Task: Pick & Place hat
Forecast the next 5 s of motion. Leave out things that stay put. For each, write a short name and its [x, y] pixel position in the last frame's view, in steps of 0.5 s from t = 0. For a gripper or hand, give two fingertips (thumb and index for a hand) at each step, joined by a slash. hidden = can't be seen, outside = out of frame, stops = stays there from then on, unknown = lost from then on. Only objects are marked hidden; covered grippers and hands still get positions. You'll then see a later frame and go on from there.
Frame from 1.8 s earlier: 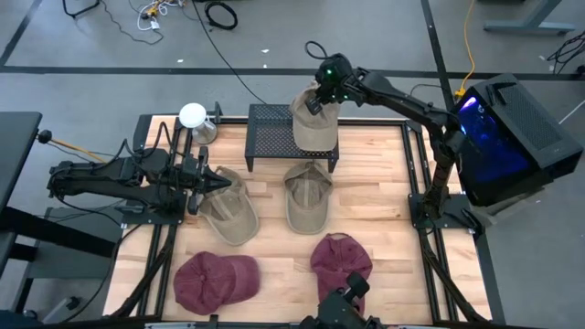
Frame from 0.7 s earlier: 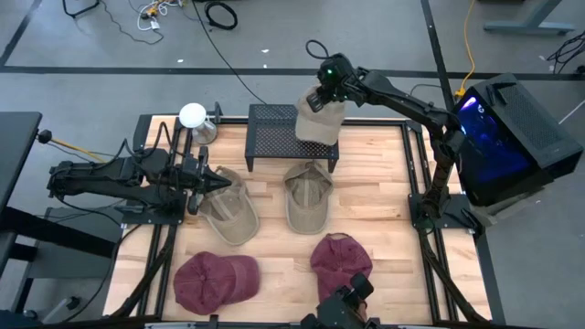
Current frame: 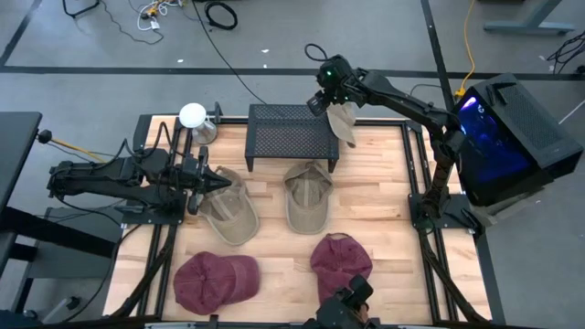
tan baseball cap: [339, 120] [339, 120] [339, 120] [339, 120] [339, 120] [339, 120] [339, 120] [340, 124] [341, 127] [336, 127] [323, 121]
hand on the left: outside outside [377, 314]/[438, 293] [388, 313]/[444, 285] [380, 323]/[430, 290] [366, 319]/[412, 286] [360, 318]/[408, 284] outside outside outside outside
hand on the right: [355, 323]/[364, 307] [375, 316]/[389, 298] [390, 309]/[402, 287] [385, 297]/[380, 270] [388, 283]/[400, 266] [375, 268]/[389, 263] [372, 270]/[386, 268] outside outside outside outside
robot's right gripper: [317, 97]/[324, 92] [331, 96]/[338, 91] [345, 91]/[352, 86] [347, 95]/[351, 87] [345, 101]/[343, 92] [340, 105]/[337, 97] [340, 102]/[339, 102] [354, 98]/[354, 98] [358, 111]/[358, 111] [334, 106]/[334, 106] [323, 111]/[323, 111]

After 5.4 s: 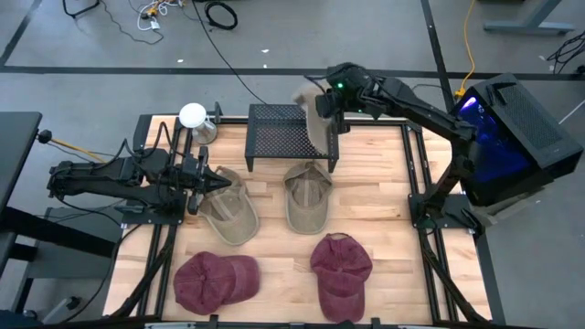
robot's right gripper: [322, 100]/[322, 100] [324, 99]/[324, 99] [318, 104]/[318, 104] [306, 109]/[306, 109] [305, 111]/[305, 111] [302, 113]/[302, 113] [302, 116]/[302, 116] [298, 114]/[298, 114] [297, 114]/[299, 110] [297, 115]/[300, 108] [300, 132]/[302, 125]

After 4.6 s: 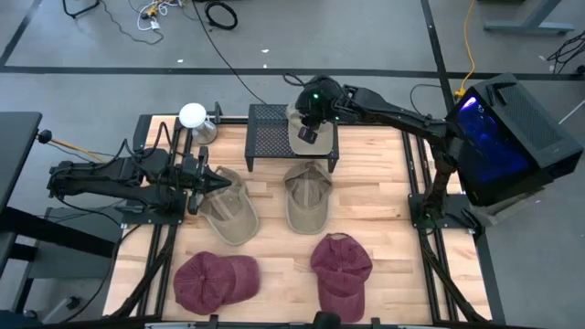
tan baseball cap: [308, 196] [308, 196] [308, 196] [308, 196] [308, 196] [308, 197] [307, 197] [306, 197] [303, 206] [298, 208] [295, 195]
robot's right gripper: [299, 117]/[302, 111] [303, 139]/[305, 131] [316, 175]/[319, 165] [324, 203]/[329, 195] [323, 210]/[330, 202] [323, 210]/[330, 203] [322, 208]/[330, 201] [321, 209]/[326, 204] [323, 206]/[323, 206] [318, 203]/[318, 203] [313, 185]/[313, 185]

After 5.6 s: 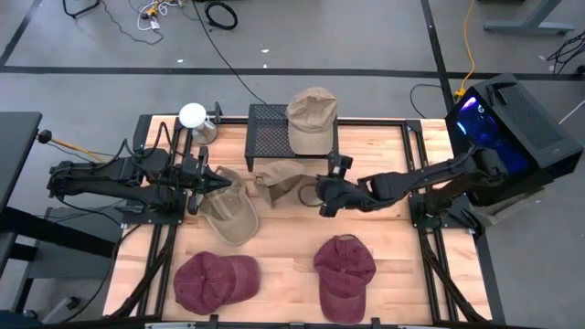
tan baseball cap: [291, 180] [298, 179] [299, 186] [283, 210] [269, 220] [268, 204] [266, 201] [267, 199] [272, 187] stops
robot's right gripper: [316, 178]/[316, 178] [322, 174]/[322, 174] [325, 179]/[325, 179] [312, 191]/[312, 191] [286, 214]/[286, 214] [296, 185]/[296, 185] [293, 187]/[293, 187] [293, 200]/[293, 193] [296, 223]/[294, 208] [289, 221]/[286, 206] [288, 209]/[285, 196]

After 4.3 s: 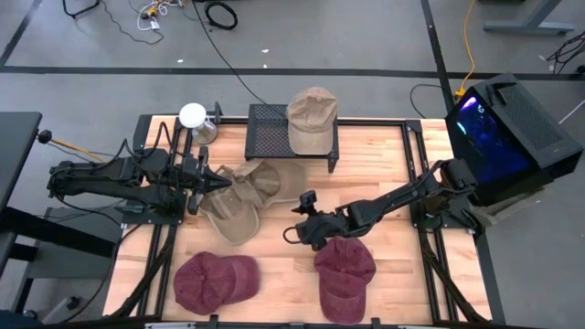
tan baseball cap: [271, 182] [270, 183] [269, 185] [269, 186] [271, 187] [276, 202] [284, 234] [291, 225] [297, 230] [299, 232] [296, 228]
robot's right gripper: [295, 224]/[292, 210] [288, 213]/[284, 199] [290, 204]/[287, 194] [292, 201]/[291, 200] [296, 203]/[296, 203] [303, 213]/[303, 213] [315, 239]/[315, 239] [309, 219]/[309, 219] [320, 229]/[320, 229] [319, 226]/[319, 226] [313, 217]/[315, 212]

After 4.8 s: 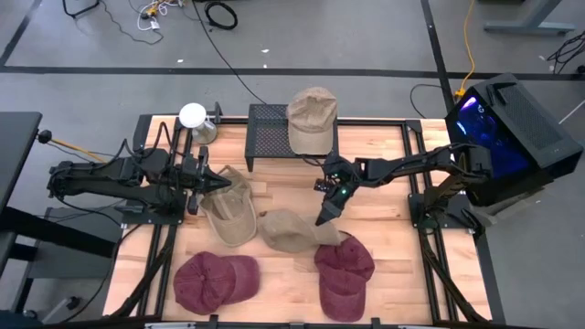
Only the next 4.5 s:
tan baseball cap: [297, 231] [295, 224] [293, 216] stops
robot's right gripper: [315, 223]/[317, 220] [312, 208]/[315, 200] [314, 197]/[318, 186] [316, 213]/[313, 196] [297, 211]/[293, 194] [294, 214]/[291, 198] [297, 214]/[293, 200] [298, 208]/[297, 204] [292, 216]/[289, 207] [279, 214]/[274, 199]

